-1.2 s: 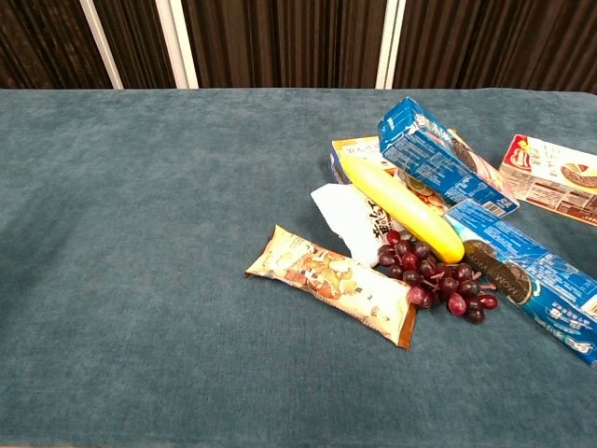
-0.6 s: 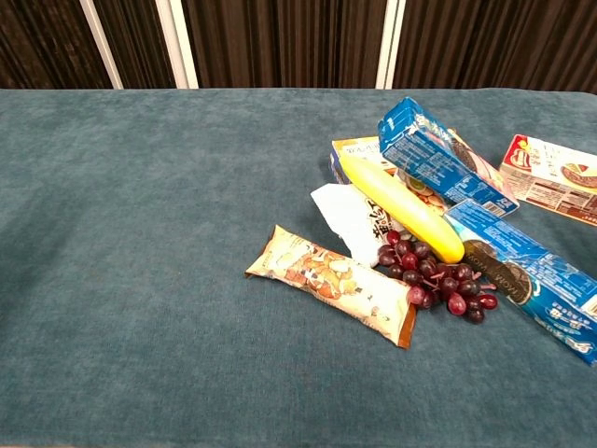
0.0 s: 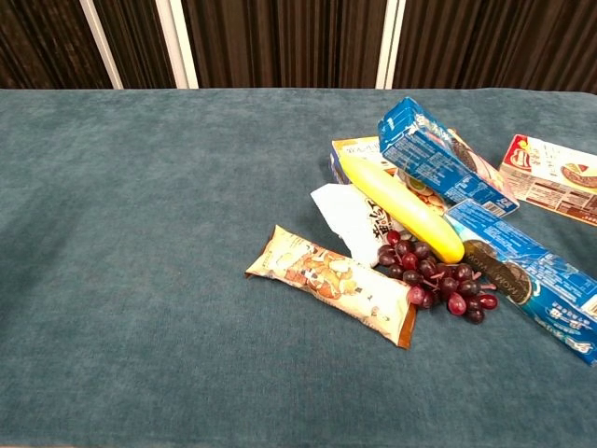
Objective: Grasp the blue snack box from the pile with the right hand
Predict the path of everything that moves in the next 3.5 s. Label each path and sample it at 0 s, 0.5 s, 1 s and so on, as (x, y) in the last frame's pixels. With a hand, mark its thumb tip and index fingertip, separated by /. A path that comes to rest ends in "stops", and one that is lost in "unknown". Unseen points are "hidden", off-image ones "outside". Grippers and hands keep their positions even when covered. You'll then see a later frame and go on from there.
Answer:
blue and pink Oreo box: (447, 157) (447, 157) (447, 157) (447, 157) (448, 157) (453, 152) (473, 112) (518, 39)
right robot hand: outside outside (536, 177)/(489, 76) (470, 194)/(433, 100) (442, 197)/(421, 110) (434, 175)/(428, 108) (450, 127)/(453, 63) (489, 24)/(494, 0)

